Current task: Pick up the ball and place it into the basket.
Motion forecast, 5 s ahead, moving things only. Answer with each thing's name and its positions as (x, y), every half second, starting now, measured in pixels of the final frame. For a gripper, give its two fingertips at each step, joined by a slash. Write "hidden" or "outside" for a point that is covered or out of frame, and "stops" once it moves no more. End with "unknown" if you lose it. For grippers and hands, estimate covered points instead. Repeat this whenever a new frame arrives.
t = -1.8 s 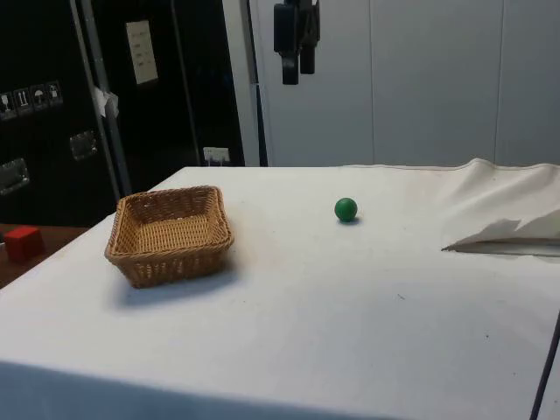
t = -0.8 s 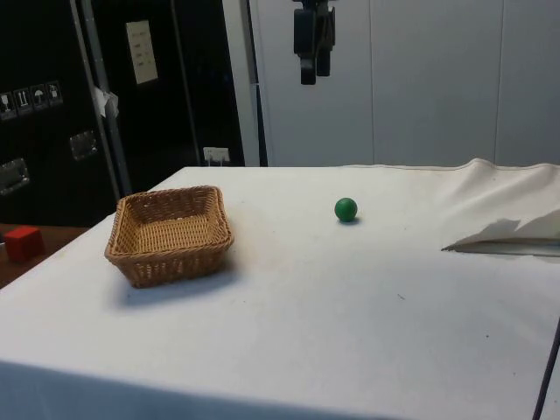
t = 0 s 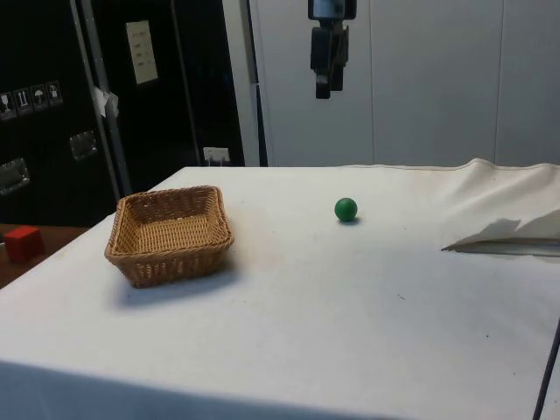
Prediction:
robot gripper: (323, 96)/(336, 88) (327, 114)/(340, 105) (331, 134)/(344, 122) (334, 152)/(348, 138) (336, 168)/(350, 153) (337, 183)/(351, 166) (334, 189)/(348, 171) (339, 195)/(353, 175) (338, 199)/(351, 180) (338, 203)/(349, 184) (339, 207)/(349, 189)

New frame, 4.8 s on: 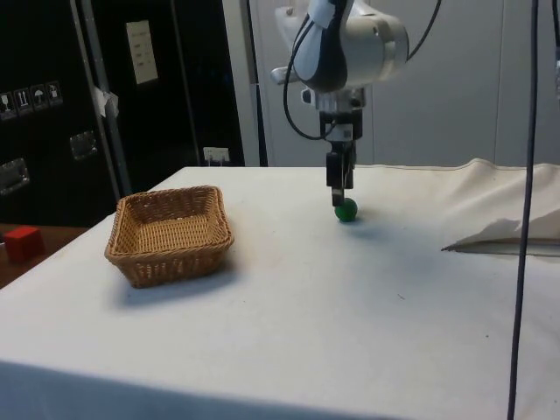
green ball: (346, 209) (346, 209) (346, 209) (346, 209) (343, 206) (333, 198) (323, 190) (310, 180) (290, 167) (271, 153) (249, 143)
robot gripper: (338, 205)/(347, 187) (342, 210)/(351, 192) (343, 214)/(352, 197) (343, 215)/(351, 201) (340, 209)/(346, 201) (331, 202)/(337, 193) (321, 194)/(327, 185) (308, 183)/(313, 175) (288, 170)/(294, 162) (267, 156)/(274, 149) (245, 145)/(253, 138)

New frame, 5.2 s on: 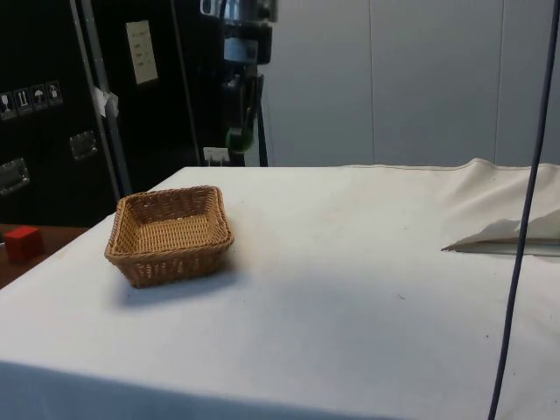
green ball: (240, 139) (213, 147) (192, 175) (175, 203) (169, 220) (164, 237) (165, 240) (167, 240) stops
robot gripper: (235, 141)/(244, 135) (207, 150)/(219, 143) (185, 185)/(198, 175) (167, 214)/(181, 203) (160, 228)/(179, 213) (153, 241)/(176, 222) (158, 230)/(183, 210) (166, 212)/(192, 193) (174, 193)/(200, 176) (192, 181)/(217, 164) (213, 176)/(236, 159)

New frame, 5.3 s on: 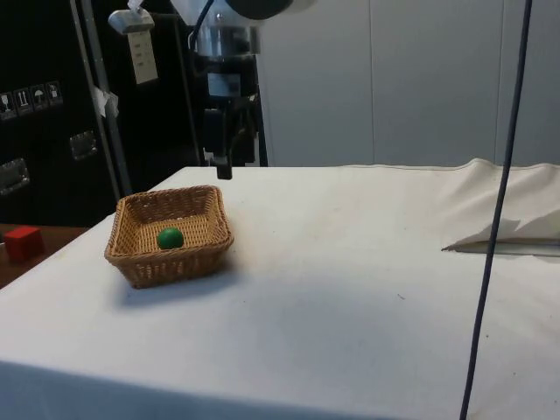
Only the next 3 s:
robot gripper: (225, 178)/(248, 161) (237, 178)/(261, 163) (240, 182)/(267, 165) (254, 181)/(282, 166) (256, 168)/(280, 156) (254, 153)/(276, 140) (252, 138)/(271, 125)

